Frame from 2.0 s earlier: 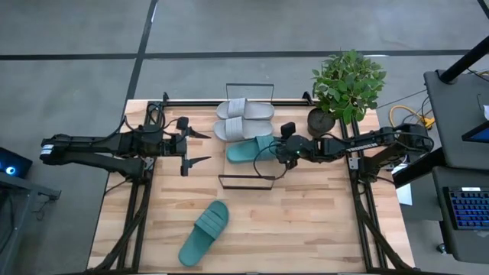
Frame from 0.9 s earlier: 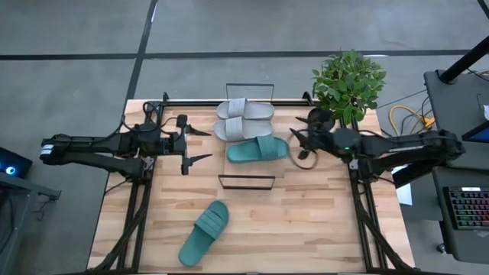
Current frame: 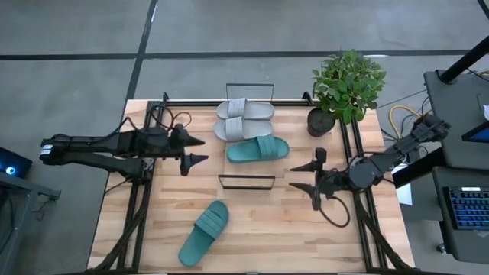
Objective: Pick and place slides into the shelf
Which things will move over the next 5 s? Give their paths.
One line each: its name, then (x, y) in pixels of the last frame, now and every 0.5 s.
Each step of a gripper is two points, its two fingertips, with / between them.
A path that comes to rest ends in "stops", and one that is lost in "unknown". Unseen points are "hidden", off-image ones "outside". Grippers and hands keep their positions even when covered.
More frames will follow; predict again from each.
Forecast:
teal slide sandal: (203, 233) (203, 233) (203, 233) (203, 233) (203, 233) (203, 233) (203, 233) (204, 232) (211, 231) (217, 239) (223, 246)
robot's left gripper: (205, 143)/(208, 156) (205, 171)/(210, 175) (205, 203)/(213, 207) (214, 229)/(224, 237) (196, 225)/(202, 241) (206, 216)/(207, 231) (202, 219)/(203, 234) (202, 212)/(203, 226) (209, 211)/(210, 220) (215, 220)/(215, 220) (223, 229)/(223, 229)
robot's right gripper: (289, 182)/(290, 170) (281, 196)/(281, 184) (283, 187)/(285, 176) (287, 170)/(291, 161) (287, 169)/(291, 161) (287, 169)/(291, 162) (288, 169)/(291, 162) (288, 169)/(291, 162) (288, 169)/(291, 163) (288, 169)/(291, 163) (284, 196)/(284, 190)

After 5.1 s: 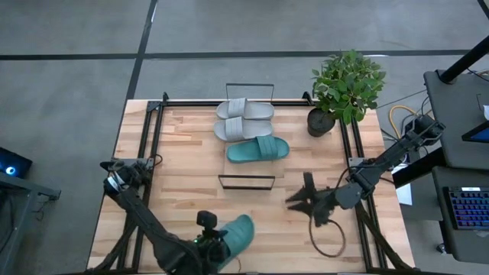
teal slide sandal: (224, 247) (232, 251) (238, 249) (244, 248) (247, 248) (250, 245) (250, 230) (247, 208) (252, 190) (259, 172) (265, 159)
robot's left gripper: (226, 231)/(226, 231) (238, 237)/(238, 237) (244, 237)/(244, 237) (251, 236)/(251, 236) (253, 237)/(253, 237) (256, 232)/(256, 232) (256, 229)/(256, 232) (225, 203)/(228, 219) (214, 201)/(216, 217) stops
robot's right gripper: (286, 205)/(285, 200) (294, 232)/(290, 226) (283, 239)/(280, 234) (277, 243)/(273, 238) (273, 240)/(270, 234) (273, 237)/(272, 236) (271, 233)/(271, 233) (269, 209)/(269, 208) (280, 196)/(280, 195) (295, 167)/(295, 166) (288, 161)/(288, 160)

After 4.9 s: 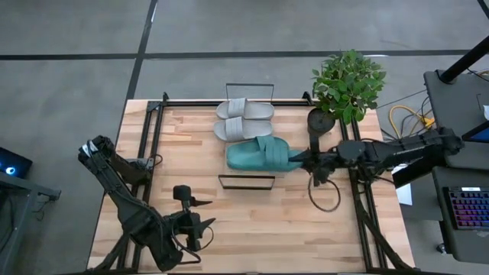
teal slide sandal: (265, 158) (264, 164) (264, 169) stops
robot's right gripper: (288, 163)/(288, 162) (285, 166)/(284, 165) (284, 170)/(283, 169) (284, 171)/(283, 169) (284, 172)/(282, 168) (285, 177)/(281, 167) (285, 179)/(281, 169) (288, 179)/(285, 170) (289, 179)/(288, 178) (286, 180)/(285, 178) (283, 170)/(281, 164)

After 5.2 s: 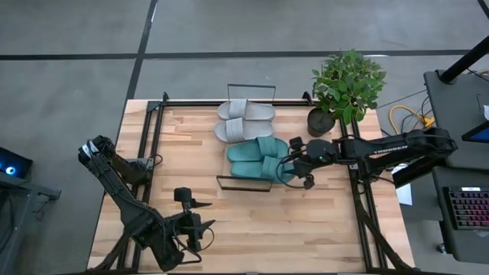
robot's right gripper: (283, 171)/(281, 164) (277, 172)/(275, 166) (274, 168)/(274, 168) (272, 169)/(271, 168) (269, 167)/(269, 167) (267, 169)/(267, 169) (272, 172)/(269, 164) (279, 168)/(276, 161) (286, 169)/(285, 165) (289, 188)/(285, 181) (289, 181)/(286, 174)

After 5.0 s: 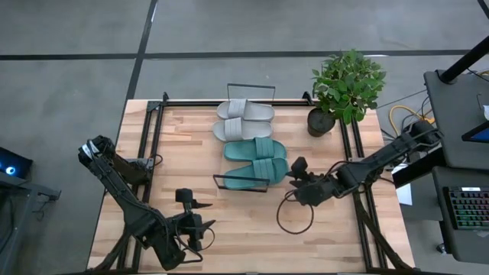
robot's left gripper: (212, 205)/(215, 219) (212, 205)/(215, 219) (212, 205)/(215, 220) (212, 205)/(215, 220) (212, 205)/(215, 220) (212, 205)/(215, 219) (212, 205)/(215, 220) (213, 202)/(216, 217) (214, 189)/(218, 200) (240, 182)/(240, 190) (222, 130)/(222, 137)
robot's right gripper: (289, 181)/(286, 174) (288, 176)/(285, 169) (286, 173)/(283, 166) (283, 170)/(283, 168) (284, 178)/(284, 177) (285, 183)/(283, 178) (281, 187)/(278, 176) (276, 187)/(275, 175) (282, 181)/(283, 171) (290, 180)/(291, 173) (291, 179)/(292, 175)

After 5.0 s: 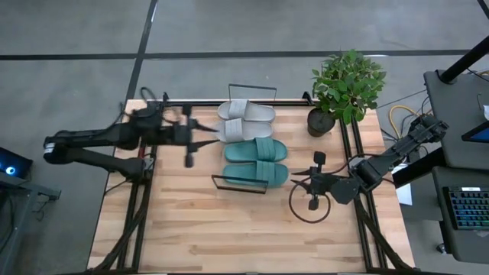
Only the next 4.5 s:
robot's left gripper: (222, 130)/(222, 137) (191, 143)/(191, 149) (192, 151)/(192, 157) (196, 157)/(196, 163) (196, 159)/(196, 164) (197, 157)/(197, 163) (197, 157)/(197, 162) (197, 157)/(197, 162) (197, 159)/(197, 164) (197, 164)/(197, 164)
robot's right gripper: (291, 179)/(292, 175) (291, 179)/(292, 175) (291, 179)/(292, 175) (290, 180)/(291, 177) (293, 176)/(294, 173) (304, 180)/(304, 178) (299, 155)/(299, 155) (309, 158)/(309, 158) stops

